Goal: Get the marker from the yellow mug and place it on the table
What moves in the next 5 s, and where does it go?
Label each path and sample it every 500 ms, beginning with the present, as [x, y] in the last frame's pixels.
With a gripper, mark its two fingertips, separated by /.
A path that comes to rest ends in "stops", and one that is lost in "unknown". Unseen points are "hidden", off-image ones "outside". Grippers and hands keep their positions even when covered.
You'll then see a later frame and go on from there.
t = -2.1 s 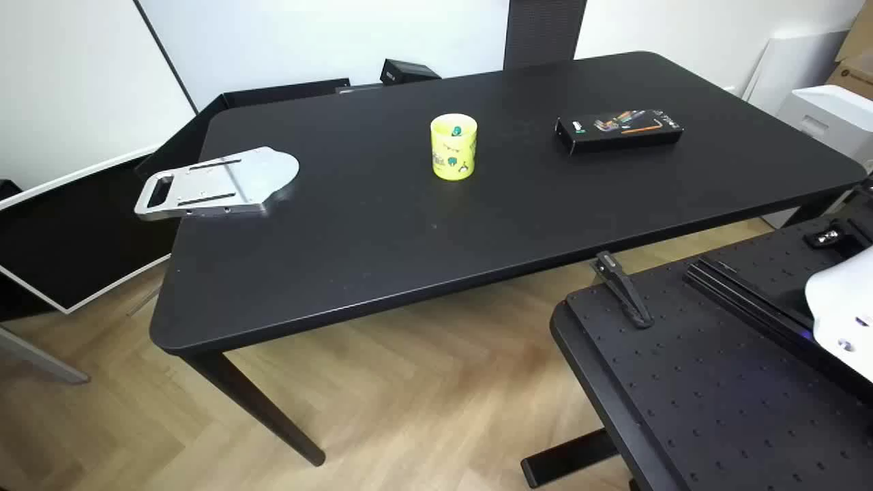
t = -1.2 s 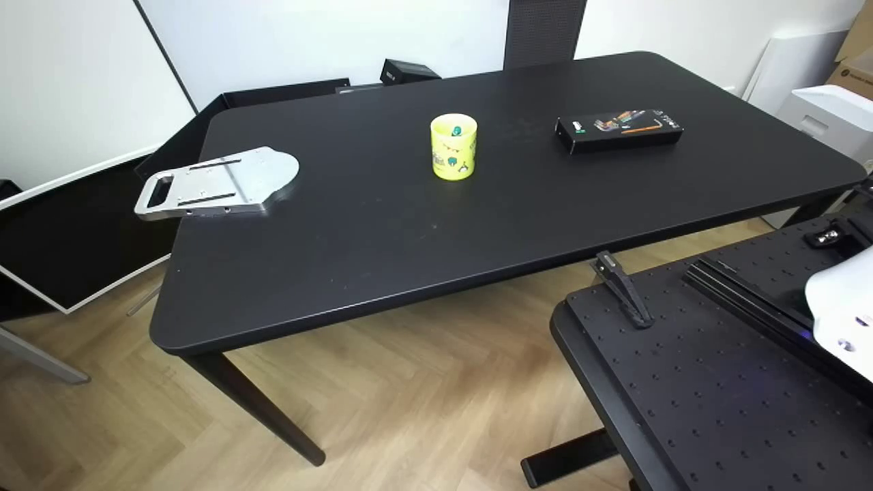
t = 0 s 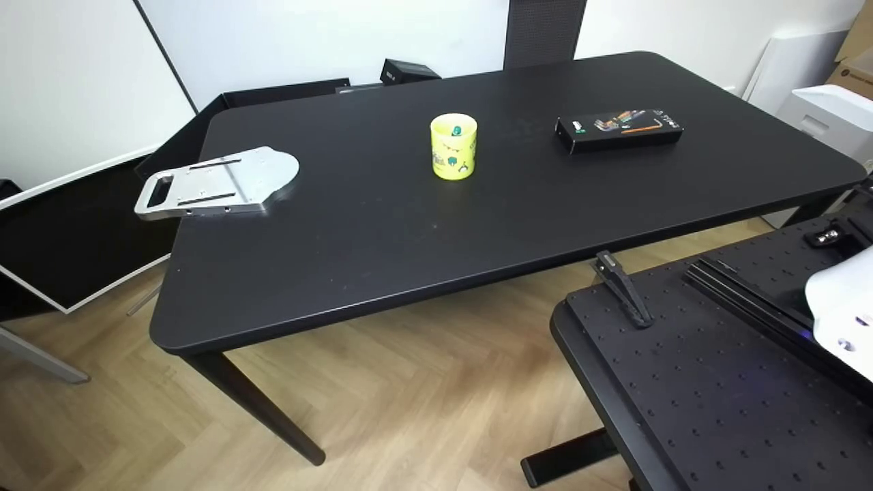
gripper: outside outside outside outside outside outside outside/[489, 13] [505, 34]/[476, 61] [505, 34]/[476, 62] [495, 60]/[473, 92] [479, 71]/[460, 104]

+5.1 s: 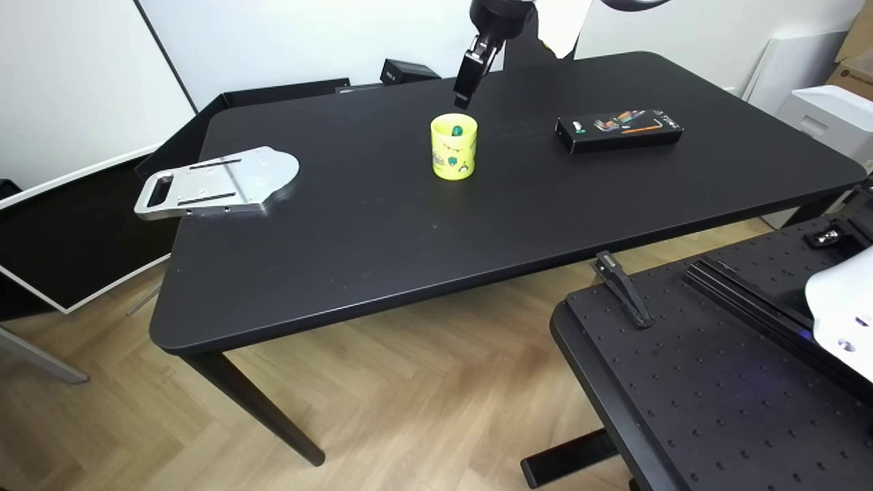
gripper: [479, 71]/[460, 103] [477, 73]/[459, 105] [471, 80]/[459, 116] [465, 90]/[456, 126] [452, 105]/[443, 141] [459, 115]/[450, 150] [461, 112]/[451, 147] [462, 107]/[451, 142] [463, 103]/[451, 138] [461, 107]/[451, 134] [455, 120]/[452, 129]

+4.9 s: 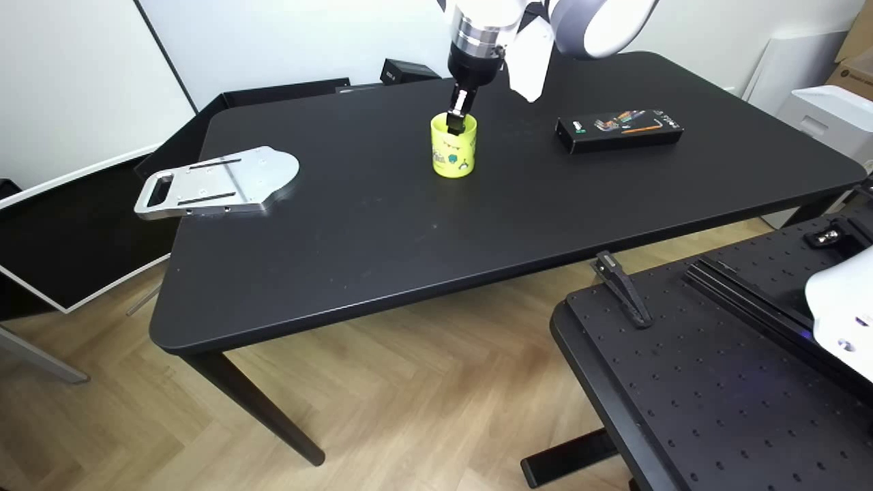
green marker: [453, 150] [454, 147] [457, 134] [460, 118] [467, 101] [490, 81] [520, 82] [544, 91] [553, 96] [562, 100] [563, 105]
gripper: [457, 117]/[452, 131] [455, 120]/[452, 128] [454, 108]/[451, 116] [456, 90]/[452, 97] [465, 76]/[460, 82] [485, 52]/[480, 57] [523, 43]/[518, 49] [545, 67]/[540, 73] [557, 61]/[552, 68] [567, 71]/[562, 78] [566, 87]/[560, 94]

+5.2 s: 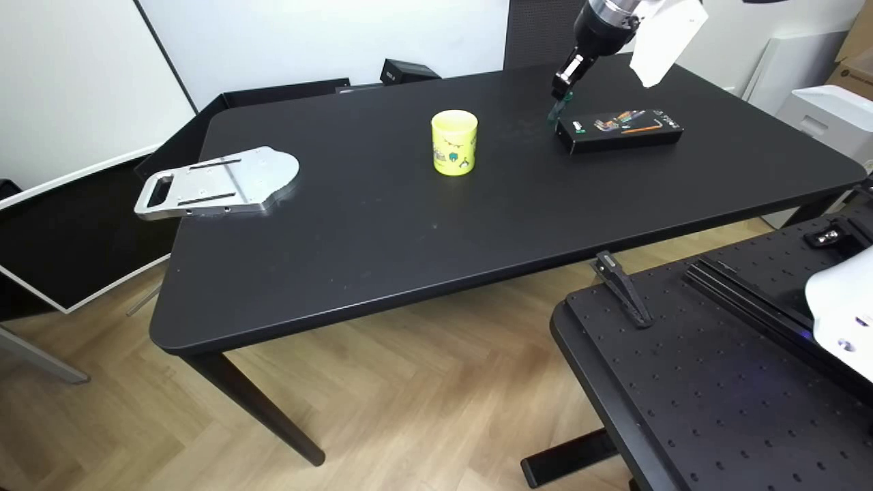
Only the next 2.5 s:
green marker: [561, 106] [551, 124] [543, 146] [542, 151] [541, 157] [540, 161]
gripper: [561, 87]/[555, 94] [553, 109]/[546, 116] [551, 139]/[544, 146] [556, 165]/[550, 172] [557, 164]/[550, 170] [557, 154]/[536, 171]

